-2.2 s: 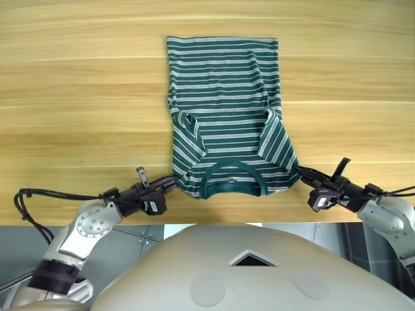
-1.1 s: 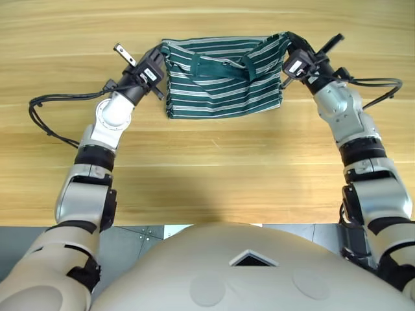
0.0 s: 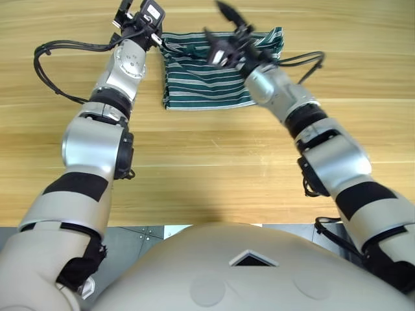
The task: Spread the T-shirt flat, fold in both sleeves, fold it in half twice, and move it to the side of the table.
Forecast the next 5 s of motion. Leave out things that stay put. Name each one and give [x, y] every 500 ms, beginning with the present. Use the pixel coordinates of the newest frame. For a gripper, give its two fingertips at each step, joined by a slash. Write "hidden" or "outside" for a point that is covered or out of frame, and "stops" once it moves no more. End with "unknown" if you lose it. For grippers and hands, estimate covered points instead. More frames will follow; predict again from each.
green striped T-shirt: [222, 70] [226, 68] [225, 71] [225, 71] [221, 77] [219, 92] [219, 92] [219, 92] [226, 95] [238, 101] [238, 105]
left gripper: [132, 0]/[162, 0] [80, 17]/[117, 26] [96, 0]/[138, 11] [109, 0]/[147, 17] [117, 3]/[153, 24] [132, 10]/[163, 34] [129, 25]/[156, 50] [126, 40]/[149, 67] [111, 29]/[140, 51] [88, 0]/[128, 14] [181, 20]/[200, 56]
right gripper: [216, 1]/[204, 27] [193, 67]/[190, 73] [233, 127]/[235, 143] [187, 81]/[188, 97] [181, 101]/[187, 112] [229, 122]/[232, 134] [230, 92]/[225, 110] [231, 63]/[219, 87] [238, 84]/[231, 105] [251, 139]/[255, 152] [238, 50]/[231, 73]

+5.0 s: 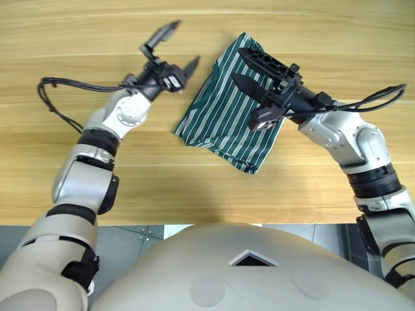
green striped T-shirt: [238, 105] [233, 95] [223, 114] [219, 121] [230, 100] [230, 100] [230, 101] [230, 101] [230, 99] [229, 95] [227, 97]
left gripper: [181, 20]/[200, 56] [230, 62]/[232, 95] [191, 53]/[216, 80] [145, 37]/[185, 60] [113, 50]/[147, 74] [172, 127]/[175, 154] [198, 129]/[196, 156] [203, 133]/[198, 152] [203, 133]/[197, 141] [199, 128]/[196, 131] [191, 125]/[189, 129]
right gripper: [238, 50]/[231, 73] [265, 34]/[251, 59] [241, 88]/[234, 108] [228, 135]/[226, 151] [266, 103]/[259, 122] [316, 82]/[297, 106] [302, 115]/[292, 134] [283, 134]/[277, 153] [267, 134]/[262, 153] [264, 134]/[262, 146] [268, 134]/[268, 138]

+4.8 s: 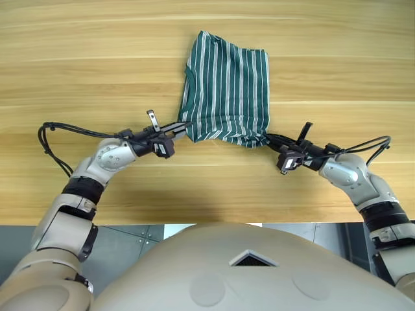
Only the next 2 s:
green striped T-shirt: [226, 93] [228, 103] [230, 106] [231, 93] [232, 88]
left gripper: [193, 122]/[191, 126] [188, 129]/[188, 133] [184, 119]/[185, 123] [188, 76]/[190, 79] [177, 46]/[188, 57]
right gripper: [263, 135]/[263, 139] [276, 134]/[275, 138] [287, 118]/[286, 122] [286, 76]/[284, 79] [286, 45]/[275, 59]

